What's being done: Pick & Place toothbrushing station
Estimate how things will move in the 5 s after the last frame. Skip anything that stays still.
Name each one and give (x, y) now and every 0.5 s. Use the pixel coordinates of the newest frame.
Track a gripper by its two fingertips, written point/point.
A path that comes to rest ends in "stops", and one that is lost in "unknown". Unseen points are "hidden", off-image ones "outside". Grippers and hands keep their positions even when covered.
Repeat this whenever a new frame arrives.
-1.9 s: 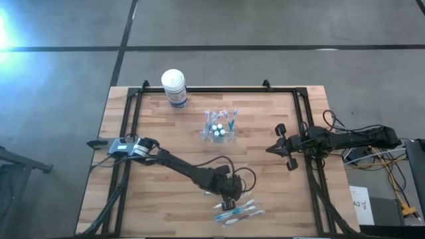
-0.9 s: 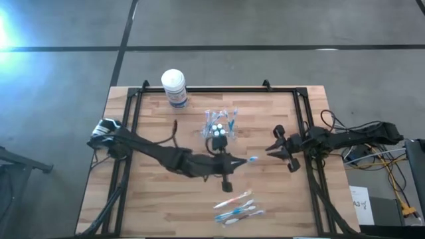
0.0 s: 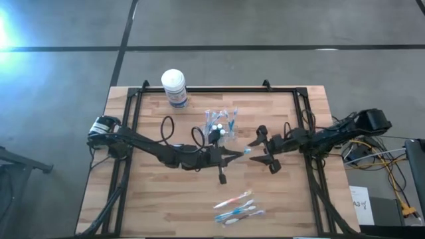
blue and white wrapped toothbrush: (238, 155) (238, 154) (239, 152) (241, 149) (242, 147) (241, 137) (234, 127) (232, 124) (234, 125) stops
robot's left gripper: (243, 152)/(243, 152) (244, 150)/(244, 150) (243, 149)/(243, 149) (243, 149)/(243, 149) (239, 152)/(240, 156) (212, 157)/(212, 158) (197, 161)/(197, 163) (194, 162)/(194, 164) stops
robot's right gripper: (250, 158)/(246, 147) (240, 157)/(237, 147) (239, 157)/(236, 148) (237, 154)/(236, 152) (238, 151)/(238, 150) (238, 137)/(238, 136) (233, 123)/(233, 123) (230, 123)/(231, 123) (230, 126)/(230, 126) (230, 129)/(231, 127) (238, 124)/(239, 119)

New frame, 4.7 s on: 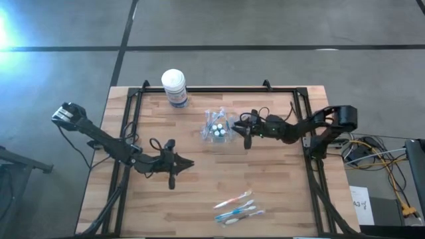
orange and white wrapped toothbrush: (233, 200) (233, 200) (233, 200) (233, 200) (233, 200) (233, 200) (233, 200) (233, 200) (229, 197) (225, 191) (226, 175)
robot's left gripper: (194, 163)/(194, 165) (194, 163)/(194, 165) (194, 164)/(194, 165) (194, 164)/(194, 165) (195, 164)/(195, 164) (208, 173)/(208, 173) (234, 185)/(235, 189) (242, 193)/(244, 200) (234, 191)/(235, 197) (228, 191)/(228, 192) (240, 179)/(240, 179)
robot's right gripper: (232, 127)/(233, 124) (248, 130)/(248, 125) (268, 144)/(268, 143) stops

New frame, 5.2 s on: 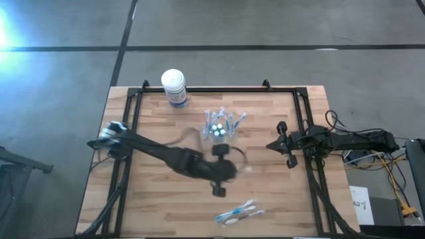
orange and white wrapped toothbrush: (227, 168) (204, 129) (208, 123) (208, 121) (205, 121) stops
robot's left gripper: (237, 169)/(237, 169) (206, 128)/(206, 128) (208, 123)/(208, 123) (210, 119)/(210, 119) (207, 121)/(207, 121) (206, 127)/(206, 127) (204, 127)/(205, 128) (202, 124)/(204, 129) (208, 149)/(208, 151) (232, 181)/(232, 182) (244, 205)/(244, 214)

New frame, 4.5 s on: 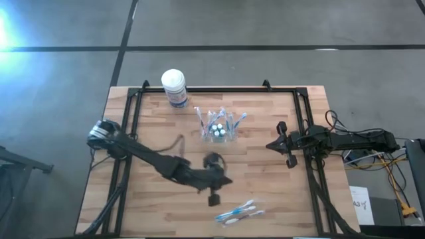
light blue wrapped toothbrush: (236, 213) (236, 213) (234, 211) (229, 201) (226, 198) (226, 198) (226, 197) (228, 192) (225, 179) (221, 166) (233, 159)
teal and white wrapped toothbrush: (234, 210) (234, 210) (233, 208) (228, 198) stops
robot's left gripper: (232, 181)/(232, 182) (244, 205)/(244, 214) (244, 206)/(244, 216) (232, 190)/(232, 199) (236, 189)/(237, 198) (233, 191)/(234, 200) (232, 191)/(233, 196) (236, 191)/(236, 192) (229, 172)/(229, 172) (215, 162)/(215, 162) (232, 161)/(232, 161)
robot's right gripper: (266, 147)/(266, 147) (265, 148)/(265, 148) (265, 149)/(264, 149) (265, 149)/(265, 148) (264, 149)/(264, 148) (264, 149)/(264, 148) (264, 149)/(264, 148) (264, 149)/(264, 148) (265, 151)/(265, 150) (267, 153)/(267, 153) (263, 160)/(260, 154)

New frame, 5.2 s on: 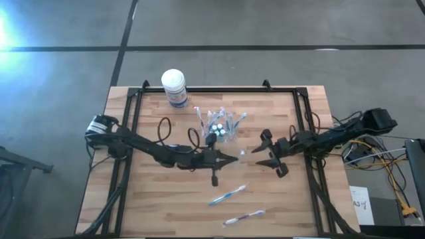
light blue wrapped toothbrush: (240, 159) (241, 157) (240, 156) (239, 155) (238, 152) (233, 129) (230, 123) stops
robot's left gripper: (237, 159)/(237, 159) (239, 156)/(239, 156) (238, 156)/(238, 156) (238, 156)/(238, 156) (223, 160)/(223, 164) (196, 171)/(196, 172) (191, 171)/(191, 172) stops
robot's right gripper: (257, 162)/(252, 152) (237, 162)/(234, 151) (238, 158)/(236, 151) (236, 158)/(236, 157) (236, 153)/(236, 153) (231, 131)/(231, 130) (227, 123)/(227, 123) (228, 126)/(228, 126) (229, 130)/(230, 128) (232, 132)/(233, 125) (260, 137)/(259, 130)

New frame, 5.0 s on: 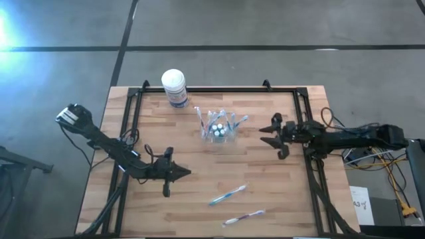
teal and white wrapped toothbrush: (228, 195) (228, 195) (228, 195) (228, 195) (227, 191) (228, 185) (217, 158) (200, 129) (210, 118) (214, 119) (209, 122)
robot's left gripper: (191, 172)/(191, 173) (209, 185)/(209, 185) (233, 187)/(235, 191) (237, 188)/(239, 198) (234, 184)/(236, 190) (238, 184)/(238, 184) (227, 160)/(227, 160) (195, 123)/(195, 123) (209, 116)/(210, 116) (214, 116)/(214, 117) (208, 120)/(209, 120)
robot's right gripper: (260, 137)/(259, 130) (264, 142)/(264, 142) stops

